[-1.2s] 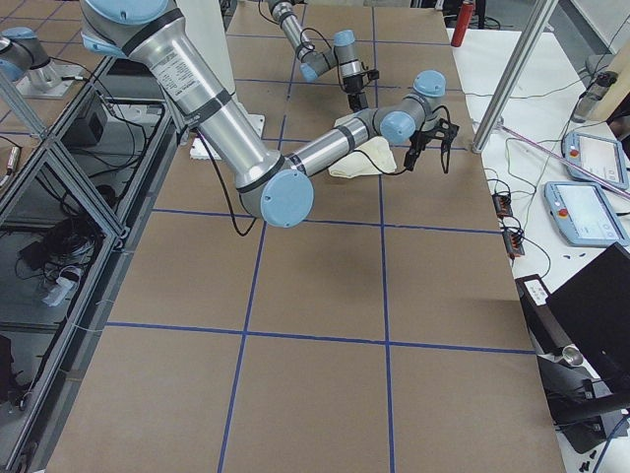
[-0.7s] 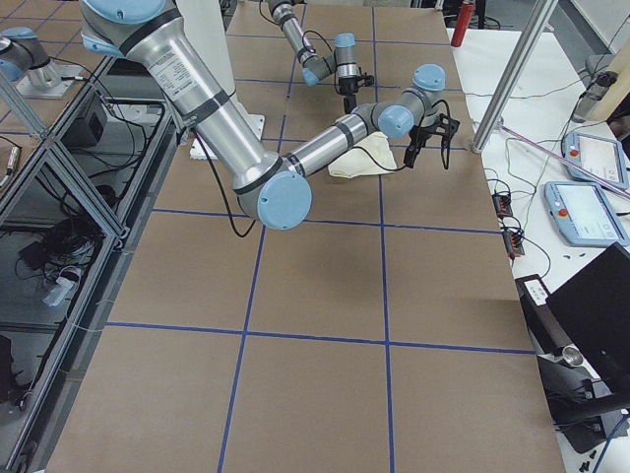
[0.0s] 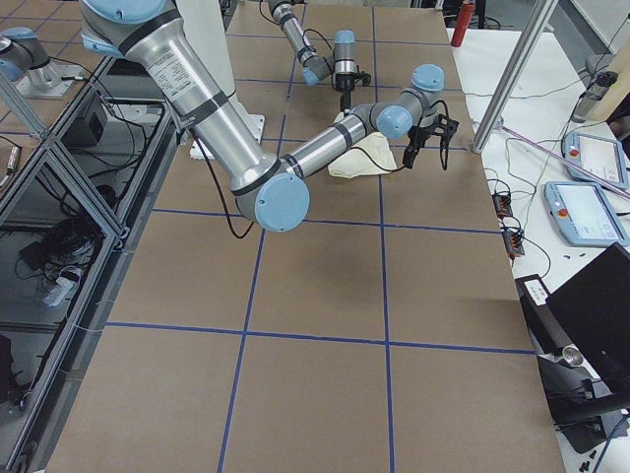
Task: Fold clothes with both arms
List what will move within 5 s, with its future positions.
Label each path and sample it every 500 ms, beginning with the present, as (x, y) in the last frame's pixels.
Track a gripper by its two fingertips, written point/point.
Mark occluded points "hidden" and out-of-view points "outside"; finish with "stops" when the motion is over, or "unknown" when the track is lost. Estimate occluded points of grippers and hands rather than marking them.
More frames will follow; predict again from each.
robot's left gripper: (343, 123)/(345, 121) (327, 124)/(327, 121) (310, 123)/(311, 118) (315, 101)/(317, 95) (342, 72)/(342, 67) (381, 34)/(378, 37) outside/(392, 7) outside outside/(362, 1) outside/(355, 3) outside/(351, 4)
robot's right gripper: (420, 148)/(409, 167) (419, 149)/(408, 169) (419, 151)/(408, 170) (418, 149)/(408, 168) (408, 143)/(399, 163) (408, 171)/(404, 193) (401, 236)/(405, 261) (365, 286)/(371, 319) (346, 300)/(348, 334) (344, 297)/(347, 332) (345, 303)/(346, 339)

